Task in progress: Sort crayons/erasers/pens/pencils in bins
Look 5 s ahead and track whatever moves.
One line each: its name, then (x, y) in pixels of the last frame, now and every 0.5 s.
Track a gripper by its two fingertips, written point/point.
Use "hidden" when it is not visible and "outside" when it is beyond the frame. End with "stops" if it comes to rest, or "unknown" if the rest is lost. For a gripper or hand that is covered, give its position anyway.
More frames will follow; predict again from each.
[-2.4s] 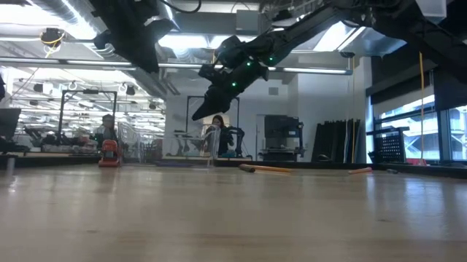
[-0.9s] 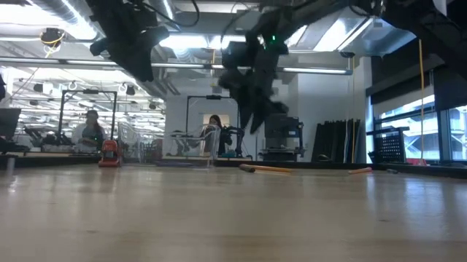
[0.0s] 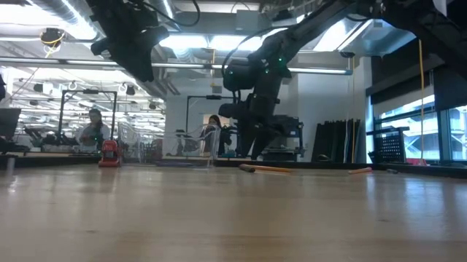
dark pen: (247, 168) (246, 168) (246, 168) (244, 159) (215, 128) (164, 76) (150, 57) (147, 52) (144, 48) stops
robot's left gripper: (146, 81)/(151, 81) (146, 81)/(151, 81) (146, 81)/(151, 81) (145, 81)/(151, 81) (141, 75)/(146, 74) (119, 47)/(123, 45) (111, 37)/(111, 34) (120, 25)/(117, 22) (119, 24)/(116, 20) (129, 28)/(126, 25) (128, 28)/(127, 28)
robot's right gripper: (244, 157)/(252, 159) (246, 171)/(255, 172) (251, 173)/(255, 173) (255, 172)/(257, 173) (232, 141)/(234, 142) (169, 74)/(171, 76) (161, 66)/(162, 68) (159, 65)/(161, 67) (154, 58)/(156, 60) stops

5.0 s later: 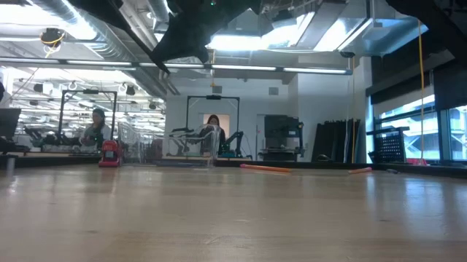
dark pen: (144, 48) (141, 48) (123, 44) (98, 38) hidden hidden hidden hidden hidden hidden hidden
robot's left gripper: (128, 28)/(127, 28) (128, 28)/(127, 28) (113, 38)/(113, 38) outside outside outside outside outside outside outside (103, 25)/(105, 17)
robot's right gripper: (153, 57)/(154, 59) (152, 55)/(155, 60) (173, 70)/(179, 78) (186, 65)/(192, 73) (187, 65)/(192, 73) (189, 67)/(193, 74) (191, 70)/(195, 76) (191, 70)/(194, 76) (190, 70)/(194, 76) (215, 62)/(219, 68) (235, 89)/(243, 92)

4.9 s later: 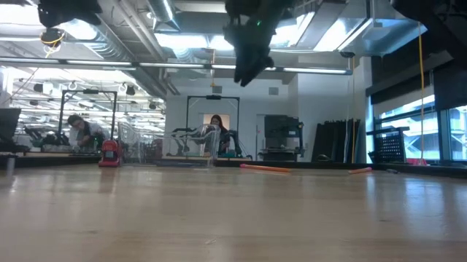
orange pencil with pink eraser: (266, 168) (266, 168) (266, 168) (266, 168) (266, 168) (266, 168) (270, 168) (273, 163) (275, 165) stops
robot's left gripper: (99, 21)/(100, 12) (113, 30)/(116, 22) (121, 29)/(124, 22) (121, 29)/(124, 22) (121, 30)/(124, 22) (122, 28)/(125, 21) (125, 25)/(128, 17) stops
robot's right gripper: (236, 82)/(242, 86) (241, 124)/(249, 128) (240, 148)/(248, 149) (241, 157)/(248, 158) (243, 159)/(251, 160) (244, 167)/(251, 168) (250, 169)/(250, 169) (251, 167)/(251, 167) (254, 153)/(254, 153) (250, 151)/(250, 151) (239, 148)/(242, 150)

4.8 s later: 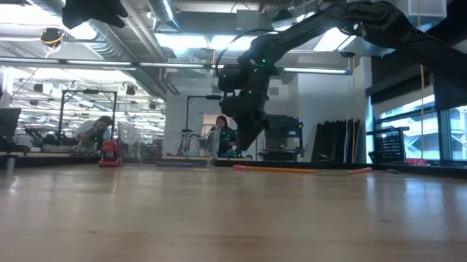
orange pencil with pink eraser: (274, 169) (274, 169) (274, 169) (274, 169) (274, 169) (273, 169) (267, 168) (263, 167) stops
robot's right gripper: (243, 149)/(244, 150) (238, 155)/(242, 156) (235, 158)/(239, 159) (234, 157)/(237, 158) (236, 164)/(240, 164) (243, 166)/(245, 166) (241, 164)/(243, 164) (253, 154)/(252, 154) (248, 154)/(244, 154) (241, 160)/(237, 159) (238, 165)/(234, 164)

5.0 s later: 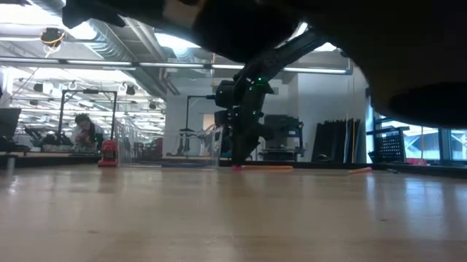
robot's right gripper: (238, 165)/(234, 164) (241, 165)/(237, 165) (242, 166)/(239, 166) (242, 167)/(240, 167) (235, 156)/(233, 156) (219, 136)/(217, 136) (243, 142)/(241, 143) (242, 142)/(241, 143) (250, 159)/(246, 159) (239, 161)/(235, 160) (236, 165)/(232, 163)

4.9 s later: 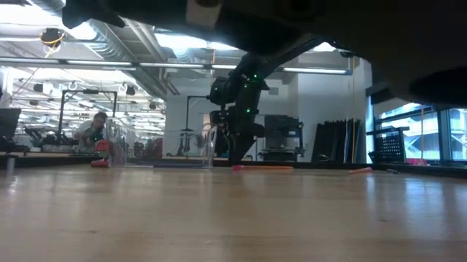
robot's right gripper: (236, 165)/(233, 163) (242, 159)/(239, 158) (242, 140)/(243, 141) (241, 136)/(241, 140) (259, 121)/(257, 129) (259, 134)/(256, 137) (242, 159)/(242, 156) (239, 167)/(238, 164) (237, 160)/(237, 157) (240, 168)/(239, 164) (239, 167)/(238, 165)

